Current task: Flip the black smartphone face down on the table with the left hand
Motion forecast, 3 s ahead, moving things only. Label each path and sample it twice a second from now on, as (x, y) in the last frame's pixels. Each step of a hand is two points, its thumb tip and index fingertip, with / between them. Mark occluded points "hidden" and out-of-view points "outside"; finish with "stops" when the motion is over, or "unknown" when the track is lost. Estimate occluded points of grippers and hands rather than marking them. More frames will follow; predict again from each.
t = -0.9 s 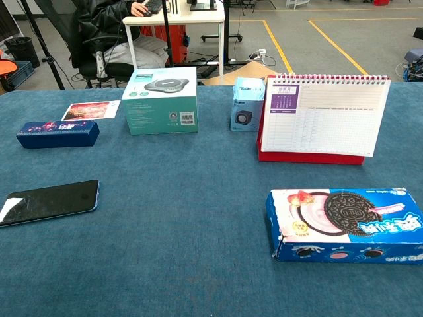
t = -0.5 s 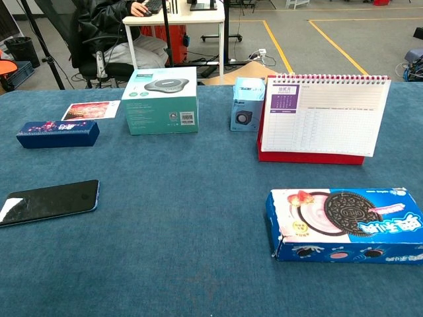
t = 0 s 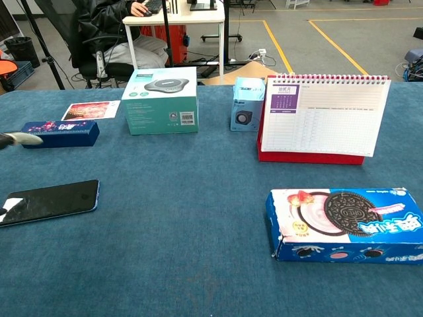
smartphone with black screen and light blue back: (49, 202) (49, 202) (49, 202) (50, 200) (51, 196) (65, 211) (82, 204)
five-fingered robot hand: (7, 211)/(42, 141) (40, 224)/(68, 163) (53, 220)/(74, 165) (58, 215)/(79, 173) (49, 204)/(79, 184) (58, 214)/(92, 204) (80, 185)/(112, 184)

